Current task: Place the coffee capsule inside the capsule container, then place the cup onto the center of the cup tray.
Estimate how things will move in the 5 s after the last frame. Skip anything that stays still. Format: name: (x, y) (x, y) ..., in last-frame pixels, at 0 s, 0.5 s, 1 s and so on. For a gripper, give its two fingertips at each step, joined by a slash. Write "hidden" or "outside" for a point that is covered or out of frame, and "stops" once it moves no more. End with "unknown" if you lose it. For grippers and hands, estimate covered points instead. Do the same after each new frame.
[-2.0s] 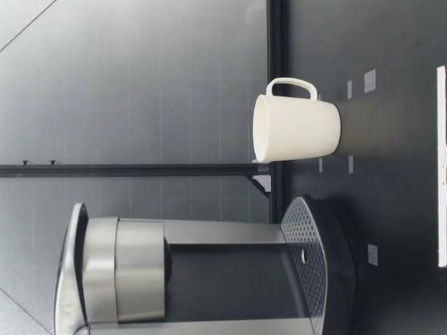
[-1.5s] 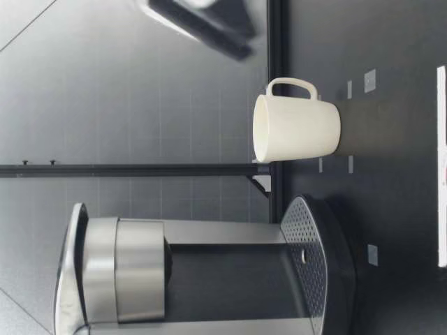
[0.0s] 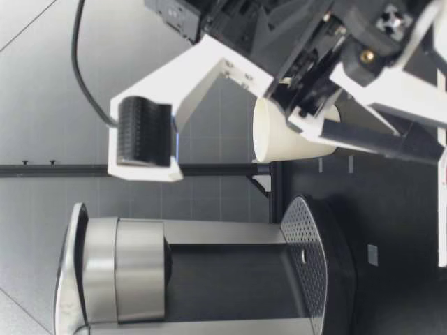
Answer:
white coffee capsule: (445, 176) (445, 176) (445, 176) (444, 179) (256, 211) (182, 162) (191, 144) (201, 126) (205, 121) (208, 120) (211, 120)
right gripper: (446, 143)/(440, 154) (446, 158)/(443, 164) (446, 172)/(446, 173) (446, 183)/(446, 183) (240, 203)/(243, 194) (167, 153)/(179, 145) (177, 135)/(187, 130) (188, 118)/(196, 114) (193, 114)/(200, 110) (196, 113)/(204, 110) (200, 112)/(207, 109)
left gripper: outside outside outside outside outside (101, 301)/(98, 299) (95, 274)/(91, 271) (89, 246)/(85, 244) (83, 242)/(80, 239) (79, 244)/(75, 241) (74, 245)/(71, 243)

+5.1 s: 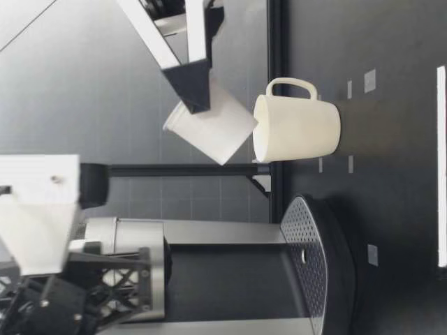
white coffee capsule: (212, 119) (212, 119) (212, 119) (212, 119) (194, 123) (106, 139) (19, 156) (3, 190) (30, 209) (59, 227) (79, 236)
silver coffee machine lid: (81, 271) (70, 272) (57, 272) (41, 276) (33, 279) stops
right gripper: (200, 112)/(207, 109) (200, 112)/(207, 109) (200, 112)/(207, 109) (200, 112)/(207, 109) (184, 114)/(190, 111) (100, 124)/(104, 122) (17, 135)/(17, 133) (0, 178)/(0, 176) (22, 215)/(28, 209) (53, 236)/(59, 229) (77, 246)/(81, 238)
left gripper: (73, 246)/(70, 243) (46, 258)/(43, 255) (13, 274)/(10, 271) (0, 283)/(0, 279) outside outside outside outside outside outside outside

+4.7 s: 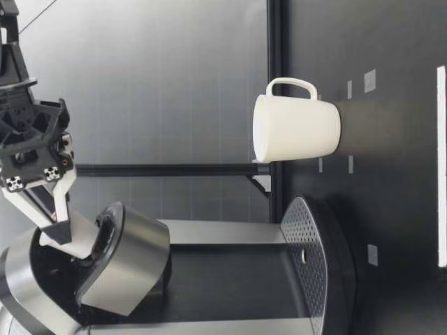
white coffee capsule: (71, 234) (84, 237) (87, 238) (91, 240) (92, 241) (92, 241) (92, 241) (97, 256) hidden hidden hidden
silver coffee machine lid: (31, 281) (31, 281) (31, 281) (31, 281) (31, 281) (31, 281) (31, 281) (44, 276) (63, 273) (75, 272) (85, 271)
right gripper: (66, 243)/(71, 235) (84, 248)/(88, 239) (77, 248)/(82, 240) (69, 249)/(75, 240) (29, 216)/(38, 204) (1, 157)/(7, 149) (0, 117)/(0, 115) (0, 112)/(0, 110) (0, 113)/(0, 111) (0, 108)/(0, 105) (0, 101)/(0, 98)
left gripper: outside outside outside outside outside outside outside outside (10, 296)/(6, 294) (25, 272)/(20, 270) (43, 243)/(38, 241)

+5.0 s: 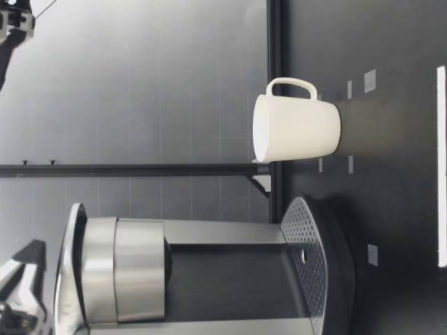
cream mug: (295, 124) (295, 124) (295, 124) (295, 124) (295, 124) (295, 124) (295, 124) (295, 124) (295, 124) (274, 149) (247, 181)
right gripper: (0, 101)/(0, 98) (52, 125)/(55, 122) (106, 128)/(109, 128) (164, 102)/(161, 107) (219, 82)/(210, 90) (255, 84)/(242, 90) (279, 85)/(264, 90) (297, 84)/(281, 90) (294, 89)/(287, 91) (274, 114)/(270, 115) (249, 144)/(247, 145)
left gripper: (43, 243)/(38, 241) (29, 272)/(24, 269) (21, 289)/(15, 286) outside outside outside outside outside outside outside outside

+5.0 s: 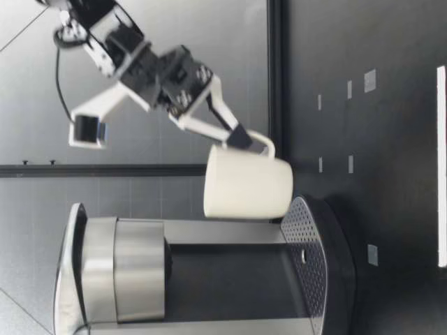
cream mug: (247, 181) (256, 213) (263, 226) (263, 239) (263, 246) (269, 245) stops
right gripper: (249, 144)/(247, 145) (260, 179)/(256, 179) (267, 193)/(263, 193) (266, 205)/(262, 205) (265, 211)/(262, 211) (267, 210)/(263, 207) (230, 179)/(231, 177) (214, 153)/(217, 147) (219, 152)/(222, 148) stops
left gripper: outside outside outside outside outside outside outside (5, 295)/(3, 291) (54, 276)/(53, 272) (55, 274)/(54, 270) (57, 271)/(55, 267)

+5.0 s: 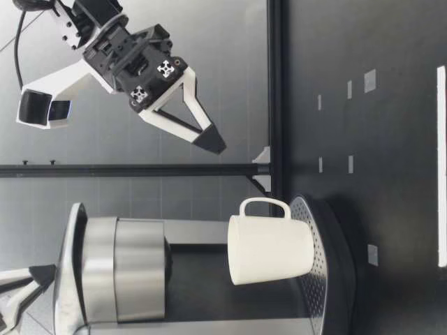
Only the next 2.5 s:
right gripper: (222, 151)/(225, 147) (221, 151)/(224, 147) (222, 152)/(225, 148) (213, 152)/(217, 147) (198, 151)/(204, 145) (183, 150)/(190, 143)
left gripper: (57, 271)/(55, 267) (50, 258)/(48, 254) (53, 251)/(50, 246) outside outside outside

